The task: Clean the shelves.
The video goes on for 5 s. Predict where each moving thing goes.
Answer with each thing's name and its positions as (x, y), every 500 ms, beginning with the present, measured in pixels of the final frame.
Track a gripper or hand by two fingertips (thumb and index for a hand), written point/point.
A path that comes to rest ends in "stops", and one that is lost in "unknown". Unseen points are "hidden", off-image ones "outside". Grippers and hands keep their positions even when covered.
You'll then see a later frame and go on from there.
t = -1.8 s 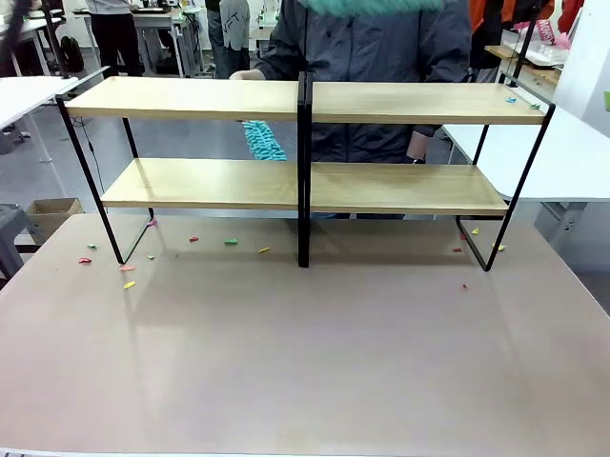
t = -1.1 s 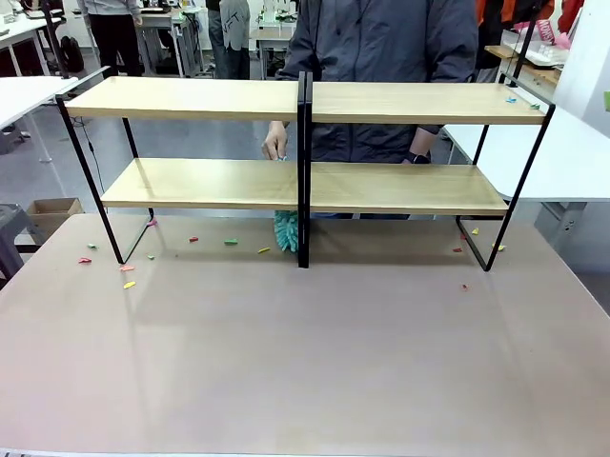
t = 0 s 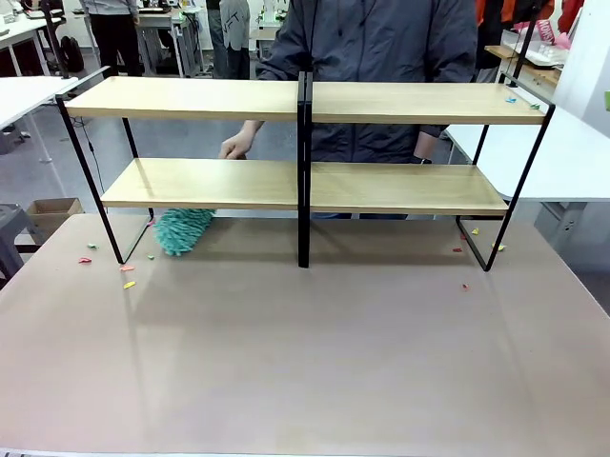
turquoise microfiber duster: hidden (372, 16) (386, 19) (400, 47) (415, 75) (450, 92) (492, 104) (491, 85) (446, 42) (364, 12) (205, 25)
teal microfiber duster: (197, 208) (165, 203) (175, 191) (207, 192) (238, 193) (203, 196) (174, 195) (264, 192) hidden hidden hidden
green paper scrap: hidden hidden hidden hidden (195, 218) (180, 223) (125, 222) stops
pink paper scrap: (152, 223) hidden (120, 222) stops
blue paper scrap: (511, 100) (511, 100) (511, 100) (511, 100) (511, 100) (511, 100) hidden (501, 250) stops
green paper scrap: (535, 107) (535, 107) (535, 107) (535, 107) (535, 107) (535, 107) hidden (496, 203) stops
hand on the left: (231, 158)/(220, 160) (206, 159)/(195, 160) (214, 157)/(207, 157) (230, 159)/(222, 159) (245, 160)/(236, 162) (213, 159)/(203, 160) (198, 159)/(189, 160) (262, 163)/(254, 167) (273, 193)/(265, 198) (280, 211)/(273, 217) (283, 210)/(278, 217)
hand on the right: (404, 186)/(406, 199) (405, 186)/(407, 199) (405, 186)/(407, 199) (403, 189)/(405, 202) (400, 192)/(402, 205) (400, 193)/(402, 206) (398, 195)/(400, 208) (393, 207)/(390, 217) (397, 208)/(401, 218) stops
robot's left gripper: outside outside/(293, 8) (331, 17)/(325, 24) (397, 96)/(388, 98) (401, 107)/(393, 108) (439, 123)/(430, 125) (465, 133)/(457, 134) (466, 109)/(458, 113) (427, 70)/(419, 75) outside/(289, 1) outside

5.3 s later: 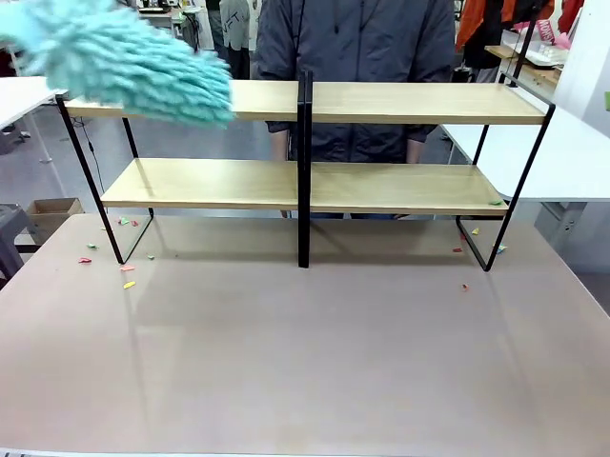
turquoise microfiber duster: (91, 55) (14, 10) (27, 14) (27, 14) (27, 14) (27, 14) (31, 13) (68, 165) (76, 332) (88, 376) (119, 362)
teal microfiber duster: hidden (314, 215) (312, 215) (293, 214) (284, 214) (289, 214) stops
hand on the left: (288, 208)/(284, 216) (306, 198)/(301, 208) (307, 197)/(302, 208) (291, 201)/(286, 210) (280, 201)/(275, 211) (285, 202)/(281, 212) (287, 202)/(284, 212) stops
hand on the right: (400, 207)/(399, 217) (410, 195)/(410, 208) (416, 195)/(416, 208) (394, 204)/(391, 216) (387, 203)/(384, 215) (388, 199)/(386, 211) (389, 197)/(388, 209) stops
robot's left gripper: outside outside outside outside outside outside outside outside outside outside (32, 388)/(33, 390)
robot's right gripper: outside/(597, 97) outside/(597, 97) outside/(597, 97) outside/(597, 97) outside/(597, 97) outside/(597, 97) outside/(597, 97) (576, 152)/(565, 161) (501, 203)/(502, 178) (509, 194)/(511, 173) (511, 196)/(513, 175)

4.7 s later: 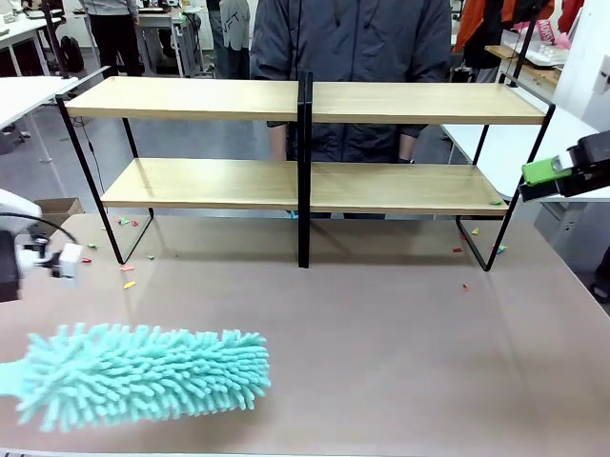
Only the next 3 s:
turquoise microfiber duster: (103, 376) (130, 352) (144, 355) (155, 364) stops
robot's left gripper: outside (38, 371)/(40, 377) (48, 319)/(38, 325) outside outside/(5, 247) outside outside

